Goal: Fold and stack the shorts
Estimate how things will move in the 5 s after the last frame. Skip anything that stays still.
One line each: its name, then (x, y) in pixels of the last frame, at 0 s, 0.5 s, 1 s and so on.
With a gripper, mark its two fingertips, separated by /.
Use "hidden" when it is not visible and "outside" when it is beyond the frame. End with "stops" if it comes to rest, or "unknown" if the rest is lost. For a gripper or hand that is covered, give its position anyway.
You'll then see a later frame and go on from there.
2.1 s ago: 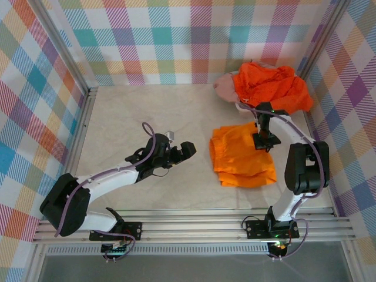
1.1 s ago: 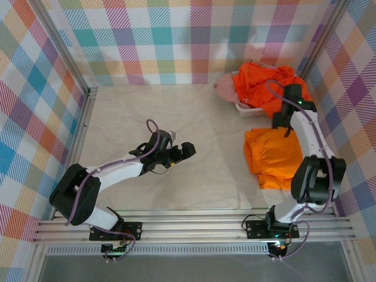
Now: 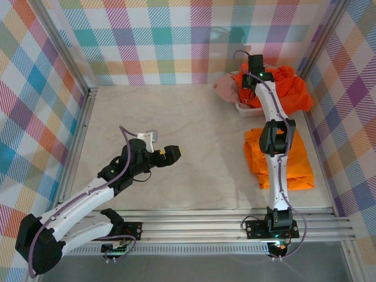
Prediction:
red-orange drawstring shorts: (271, 88) (271, 84) (220, 83) (189, 129) (185, 132) (182, 135) (182, 135) (184, 131) (183, 130) (168, 125) (154, 117)
robot's left gripper: (163, 151)/(179, 149) (161, 150)/(177, 148) (159, 152)/(175, 149) (151, 150)/(167, 146) (138, 148)/(154, 138) (140, 166)/(150, 156) (145, 159)/(151, 154) (148, 150)/(148, 150) (143, 144)/(143, 144) (130, 126)/(130, 126) (110, 101)/(110, 101)
robot's right gripper: (251, 82)/(252, 82) (247, 56)/(247, 56) (202, 45)/(202, 45) (178, 94)/(186, 91) (199, 143)/(209, 142) (199, 156)/(208, 159) (197, 158)/(205, 162) (189, 164)/(198, 168) (183, 160)/(187, 162) (176, 115)/(177, 115) (159, 68)/(159, 68)

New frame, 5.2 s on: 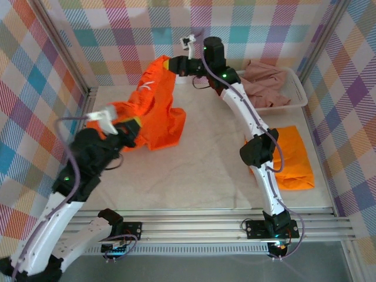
red-orange drawstring shorts: (148, 113) (157, 125) (158, 125) (160, 125) (160, 125) (160, 125) (160, 125) (160, 125) (161, 121) (163, 106) (157, 96)
robot's left gripper: (139, 118)/(140, 118) (195, 158)/(208, 162) (115, 147)/(130, 133) (106, 171)/(114, 156) (106, 164)/(112, 151) (107, 163)/(111, 155) (109, 153)/(109, 153) (108, 148)/(108, 148) (108, 148)/(108, 147) (87, 100)/(87, 100) (54, 57)/(54, 57)
robot's right gripper: (166, 64)/(166, 64) (199, 92)/(208, 92) (199, 134)/(211, 136) (201, 142)/(212, 148) (203, 142)/(214, 147) (204, 142)/(215, 147) (204, 136)/(213, 143) (201, 132)/(206, 140) (203, 131)/(203, 131) (203, 82)/(203, 82) (202, 49)/(203, 49)

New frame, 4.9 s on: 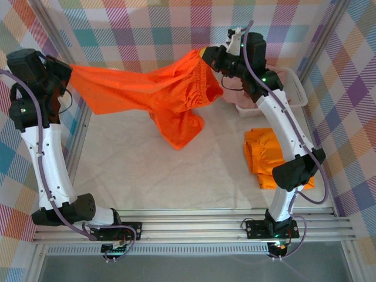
red-orange drawstring shorts: (159, 94) (150, 103) (169, 142) (157, 121) (145, 58) (161, 109) (163, 144) (160, 152) stops
robot's left gripper: (62, 66)/(62, 66) (52, 54)/(52, 54) (117, 136)/(117, 136) (109, 76)/(109, 76) (60, 29)/(61, 29) (98, 116)/(98, 116) (101, 168)/(104, 164) (91, 126)/(106, 111) (116, 107)/(128, 96) (123, 111)/(132, 103) (125, 114)/(130, 110)
robot's right gripper: (202, 53)/(203, 53) (203, 50)/(203, 50) (196, 117)/(196, 117) (182, 74)/(182, 74) (211, 33)/(211, 33) (210, 106)/(210, 106) (205, 174)/(209, 175) (198, 154)/(213, 154) (191, 131)/(208, 136) (190, 125)/(205, 132) (191, 125)/(206, 133)

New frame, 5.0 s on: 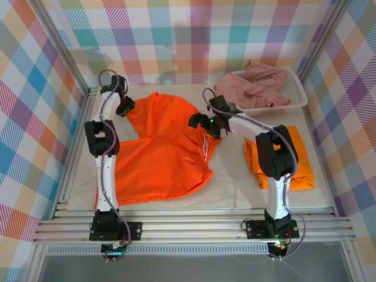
robot's left gripper: (125, 114)/(130, 110) (117, 116)/(117, 116) (109, 143)/(113, 138) (124, 91)/(137, 83) (131, 115)/(143, 111) (134, 117)/(142, 115) (137, 114)/(137, 114) (114, 108)/(118, 104) (119, 112)/(129, 101) (138, 136)/(149, 126) (147, 126)/(161, 117)
robot's right gripper: (191, 125)/(206, 133) (193, 121)/(208, 128) (200, 117)/(215, 125) (196, 113)/(211, 121) (195, 118)/(210, 125) (195, 120)/(210, 127) (196, 120)/(211, 127) (199, 121)/(215, 128) (195, 120)/(211, 127) (190, 114)/(206, 120) (192, 111)/(207, 116)

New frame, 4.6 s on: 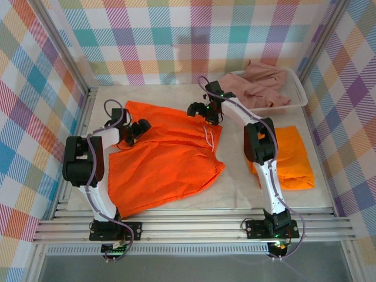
red-orange drawstring shorts: (160, 154) (165, 152) (169, 149) (170, 148) (170, 148) (170, 148) (169, 149) (169, 149) (172, 153) (169, 153) (168, 153)
robot's left gripper: (138, 138)/(149, 128) (155, 124)/(170, 117) (186, 139)/(204, 141) (188, 102)/(205, 99) (216, 118)/(231, 113) (212, 117)/(227, 111) (207, 116)/(222, 109) (201, 109)/(215, 102) (196, 110)/(210, 102) (190, 108)/(204, 101) (181, 94)/(195, 86)
robot's right gripper: (190, 116)/(206, 122) (194, 108)/(210, 114) (193, 100)/(208, 106) (219, 133)/(235, 140) (224, 145)/(235, 152) (222, 150)/(232, 156) (225, 155)/(226, 156) (227, 152)/(227, 153) (228, 169)/(229, 170) (226, 171)/(232, 176) (219, 148)/(234, 156)

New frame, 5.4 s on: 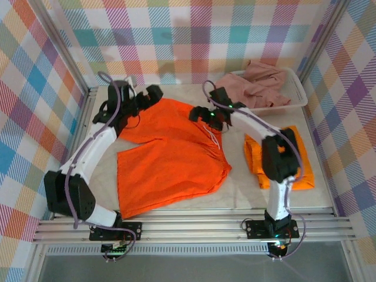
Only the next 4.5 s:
red-orange drawstring shorts: (167, 153) (168, 153) (172, 148) (178, 143) (178, 143) (178, 143) (177, 142) (176, 141) (174, 137) (171, 128)
robot's left gripper: (145, 101)/(160, 91) (131, 137)/(145, 124) (128, 154)/(141, 138) (126, 171)/(137, 155) (123, 202)/(133, 188) (126, 208)/(133, 198) (130, 204)/(131, 202) (129, 190)/(129, 190) (128, 188)/(128, 187) (112, 156)/(112, 156)
robot's right gripper: (191, 119)/(208, 125) (180, 110)/(194, 116) (193, 98)/(206, 108) (193, 94)/(206, 103) (186, 73)/(200, 81) (203, 103)/(219, 110) (214, 132)/(230, 140) (225, 159)/(237, 169) (227, 162)/(231, 166) (227, 144)/(228, 145)

